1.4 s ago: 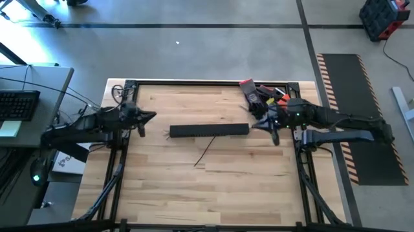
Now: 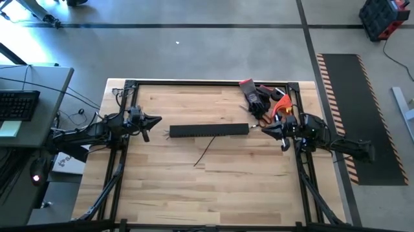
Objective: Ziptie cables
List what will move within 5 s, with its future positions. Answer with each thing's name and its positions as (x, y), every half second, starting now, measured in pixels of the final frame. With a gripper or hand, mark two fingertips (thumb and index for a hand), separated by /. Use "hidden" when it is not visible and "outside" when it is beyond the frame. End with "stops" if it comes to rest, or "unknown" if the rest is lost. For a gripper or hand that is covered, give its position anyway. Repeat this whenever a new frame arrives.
human hand: outside outside outside outside outside outside outside outside outside (1, 187)/(9, 180) (19, 177)/(29, 164)
robot's left gripper: (161, 118)/(161, 118) (161, 118)/(161, 118) (161, 116)/(161, 116) (162, 116)/(162, 117) (162, 117)/(162, 117) (162, 116)/(162, 116) (162, 116)/(162, 116) (163, 133)/(163, 133) (162, 138)/(162, 138) stops
robot's right gripper: (261, 130)/(261, 130) (262, 130)/(262, 130) (262, 131)/(262, 131) (261, 130)/(261, 130) (261, 126)/(261, 126) (263, 145)/(263, 145) stops

